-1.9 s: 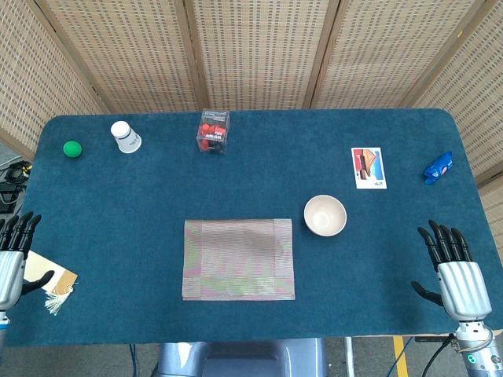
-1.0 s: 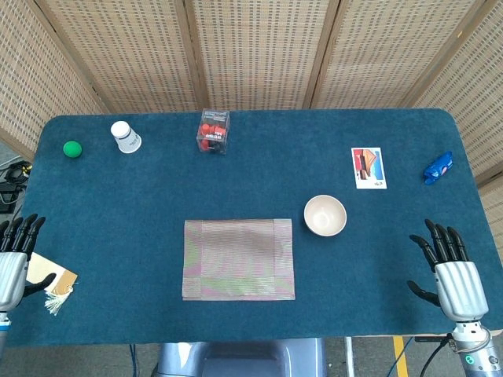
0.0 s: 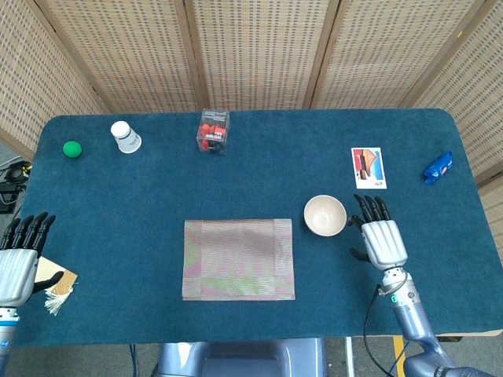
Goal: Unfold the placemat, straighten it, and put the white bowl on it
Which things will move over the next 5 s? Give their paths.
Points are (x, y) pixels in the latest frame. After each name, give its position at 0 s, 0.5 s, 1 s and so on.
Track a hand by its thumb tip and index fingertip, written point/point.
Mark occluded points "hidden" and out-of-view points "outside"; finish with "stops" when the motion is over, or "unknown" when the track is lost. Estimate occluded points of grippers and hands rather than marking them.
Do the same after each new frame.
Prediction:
white bowl: (325, 215) (325, 215) (325, 215) (329, 215) (340, 214) (376, 211) (403, 210) (399, 216) stops
left robot hand: (63, 273)/(55, 216) (64, 272)/(56, 216) (64, 271)/(57, 215) (66, 270)/(60, 215) (67, 271)/(61, 215) (69, 272)/(64, 217) (71, 273)/(66, 218) (70, 273)/(66, 218) (72, 274)/(68, 218) (88, 273)/(88, 220) (149, 277)/(152, 264)
right robot hand: (351, 251)/(349, 225) (340, 248)/(338, 226) (330, 243)/(328, 228) (329, 239)/(330, 232) (340, 238)/(340, 233) (375, 235)/(376, 229) (402, 235)/(403, 227) (402, 244)/(402, 219) (411, 253)/(415, 212) (433, 263)/(452, 213) (442, 259)/(467, 210)

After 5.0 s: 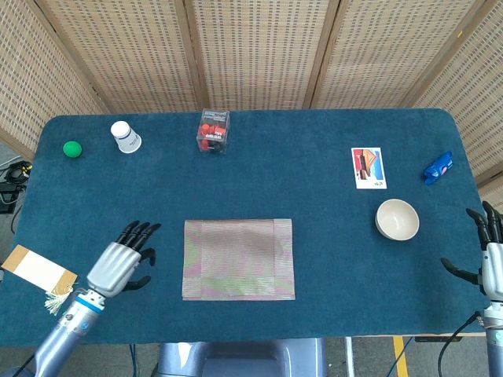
left robot hand: (149, 277)/(152, 264) (176, 288)/(185, 275) (178, 296)/(185, 287) (181, 298)/(187, 290) (182, 298)/(188, 291) (182, 298)/(188, 291) (187, 293)/(190, 290) (188, 290)/(190, 288) (187, 277)/(189, 274) (190, 236)/(192, 233) (192, 195)/(193, 191)
right robot hand: (442, 259)/(467, 210) (443, 258)/(471, 208) (443, 258)/(470, 208) (444, 258)/(472, 208) (445, 258)/(474, 208) (444, 258)/(473, 208) (443, 258)/(472, 209) (442, 259)/(470, 210) (443, 259)/(472, 209) (451, 256)/(481, 207) (458, 253)/(490, 206)

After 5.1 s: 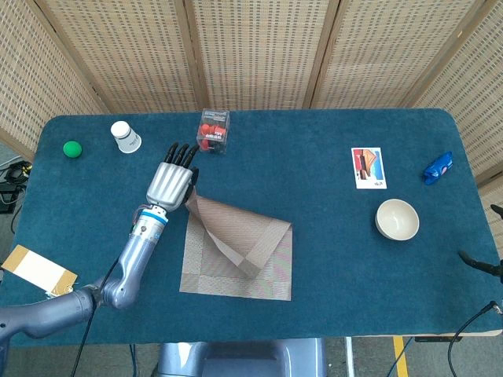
beige woven placemat: (236, 252) (235, 247) (235, 247) (236, 240) (239, 221) stops
left robot hand: (192, 187)/(193, 184) (186, 163)/(186, 159) (190, 163)/(191, 158) (195, 154)/(196, 148) (194, 156)/(199, 124) (189, 164)/(192, 124) (119, 206)/(115, 159) (64, 268)/(53, 218) (48, 287)/(31, 236) stops
right robot hand: (460, 252)/(491, 206) (462, 251)/(495, 205) (462, 251)/(494, 206) (464, 251)/(496, 206) (460, 251)/(492, 207) (454, 253)/(483, 207) (445, 256)/(469, 210) (433, 263)/(451, 214) (373, 284)/(369, 240) (312, 296)/(298, 257) (301, 303)/(282, 259)

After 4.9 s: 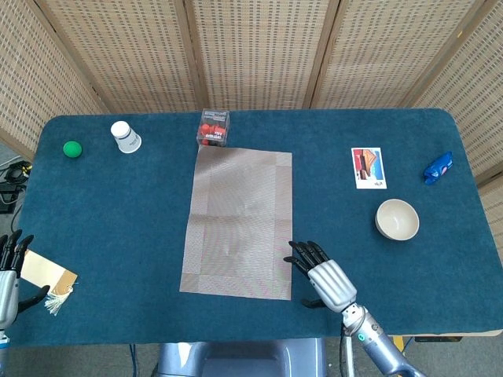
beige woven placemat: (239, 223) (239, 223) (239, 223) (239, 223) (239, 223) (239, 223) (243, 224) (249, 229) (268, 235) (286, 234) (300, 232)
left robot hand: (49, 286)/(33, 236) (48, 286)/(32, 236) (48, 286)/(31, 236) (48, 285)/(31, 236) (49, 286)/(33, 237) (49, 286)/(34, 239) (50, 286)/(35, 241) (50, 286)/(36, 241) (53, 286)/(39, 241) (57, 286)/(44, 242) (58, 285)/(46, 241)
right robot hand: (303, 302)/(284, 259) (296, 306)/(277, 259) (290, 305)/(273, 258) (284, 302)/(269, 254) (280, 293)/(269, 254) (276, 287)/(269, 265) (279, 285)/(275, 274) (293, 286)/(289, 275) (329, 275)/(324, 262) (359, 257)/(353, 244) (378, 242)/(369, 221)

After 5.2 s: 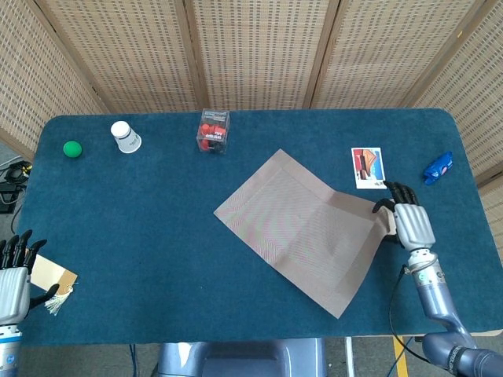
beige woven placemat: (306, 231) (306, 234) (307, 234) (307, 234) (307, 234) (307, 234) (307, 234) (308, 233) (303, 234) (294, 234) (277, 241)
left robot hand: (58, 285)/(46, 240) (69, 277)/(59, 231) (103, 247)/(103, 201) (152, 221)/(161, 180) (200, 216)/(212, 185) (215, 220)/(227, 194) (219, 218)/(231, 197) (224, 217)/(235, 202) (221, 216)/(231, 202) (211, 219)/(220, 205) (196, 239)/(204, 229)
right robot hand: (385, 236)/(374, 211) (412, 252)/(425, 201) (431, 262)/(459, 208) (448, 261)/(483, 207) (460, 256)/(499, 204) (466, 254)/(501, 203) (467, 254)/(501, 203) (465, 254)/(501, 203) (462, 255)/(501, 203) (457, 258)/(498, 204) (454, 260)/(494, 205)

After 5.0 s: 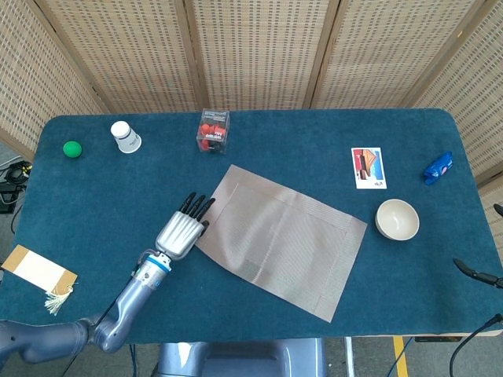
beige woven placemat: (277, 241) (273, 256) (268, 265) (267, 269) stops
left robot hand: (196, 239)/(204, 229) (191, 281)/(200, 272) (187, 299)/(194, 296) (186, 309)/(194, 306) (186, 314)/(199, 305) (176, 313)/(207, 273) (144, 280)/(154, 228) (120, 260)/(119, 207) (118, 257)/(115, 204) stops
right robot hand: (454, 260)/(494, 205) (449, 263)/(487, 207) (446, 264)/(482, 208) (444, 264)/(480, 209) (442, 266)/(476, 210) (440, 267)/(472, 211) (435, 263)/(460, 211) (418, 246)/(426, 208) (391, 239)/(395, 211) (389, 242)/(392, 220) (392, 241)/(396, 225)

